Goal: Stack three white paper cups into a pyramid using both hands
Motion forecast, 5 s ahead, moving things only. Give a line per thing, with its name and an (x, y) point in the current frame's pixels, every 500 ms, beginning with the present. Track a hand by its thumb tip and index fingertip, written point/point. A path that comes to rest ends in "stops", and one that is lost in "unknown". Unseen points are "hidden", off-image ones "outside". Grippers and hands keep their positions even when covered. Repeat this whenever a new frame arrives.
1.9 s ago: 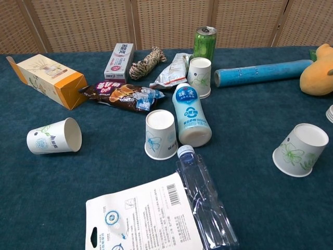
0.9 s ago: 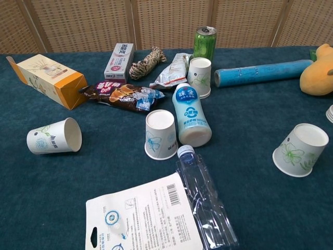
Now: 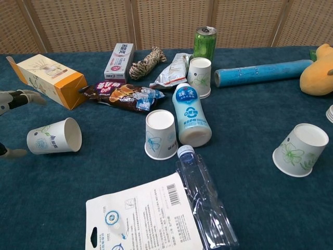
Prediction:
white paper cup with blue print: (55, 136) (55, 136) (54, 135) (42, 123) (26, 110) (29, 114) (39, 118) (45, 120) (59, 122) stops
left robot hand: (26, 152)/(45, 103) (36, 154)/(53, 121) (41, 151)/(52, 122) (28, 136)/(40, 110) (7, 117)/(29, 94) (10, 116)/(36, 96) (23, 120)/(46, 103) (27, 122)/(51, 102) (31, 122)/(60, 90) (23, 121)/(69, 87) (19, 130)/(61, 89)

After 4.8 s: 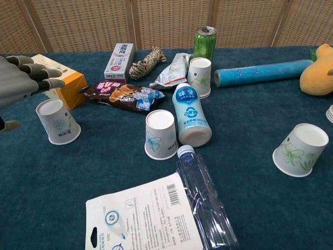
white paper cup with blue print: (59, 122) (59, 122) (59, 122) (54, 125) (69, 123) (92, 123) (113, 122) (122, 124) (131, 124) stops
left robot hand: (20, 124)/(64, 84) (18, 139)/(57, 95) (37, 137)/(72, 92) (43, 134)/(63, 107) (60, 132)/(77, 108) (84, 131)/(100, 106) (104, 131)/(120, 106) (114, 133)/(130, 107) (123, 132)/(141, 102) (101, 122)/(127, 79) (51, 104)/(83, 52)

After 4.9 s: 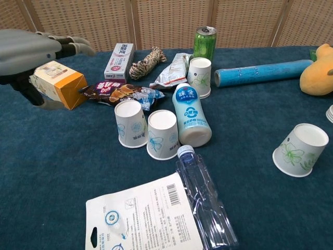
white paper cup with green print: (300, 151) (300, 151) (300, 151) (300, 151) (300, 151) (300, 151) (300, 151) (299, 150) (290, 133) (246, 99) (189, 88)
left robot hand: (63, 106)/(95, 55) (0, 96)/(33, 42) outside outside outside outside outside outside outside outside outside
right robot hand: outside outside outside outside outside (331, 164)/(299, 100) (321, 164)/(297, 119) (313, 159)/(296, 125) (303, 141)/(288, 107) (260, 106)/(244, 69) (200, 95)/(184, 56)

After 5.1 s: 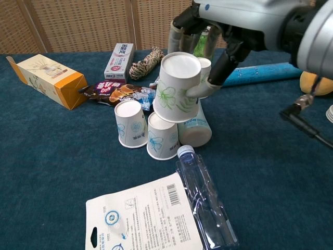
white paper cup with green print: (177, 87) (161, 81) (152, 91) (149, 95) (145, 94) (143, 95) (148, 98) stops
right robot hand: (187, 94)/(172, 55) (164, 84)/(152, 51) (154, 94)/(143, 63) (151, 98)/(139, 67) (145, 98)/(135, 66) (143, 99)/(133, 67) (150, 101)/(134, 65) (152, 72)/(131, 22) (211, 22)/(200, 0) (297, 39)/(304, 0) outside

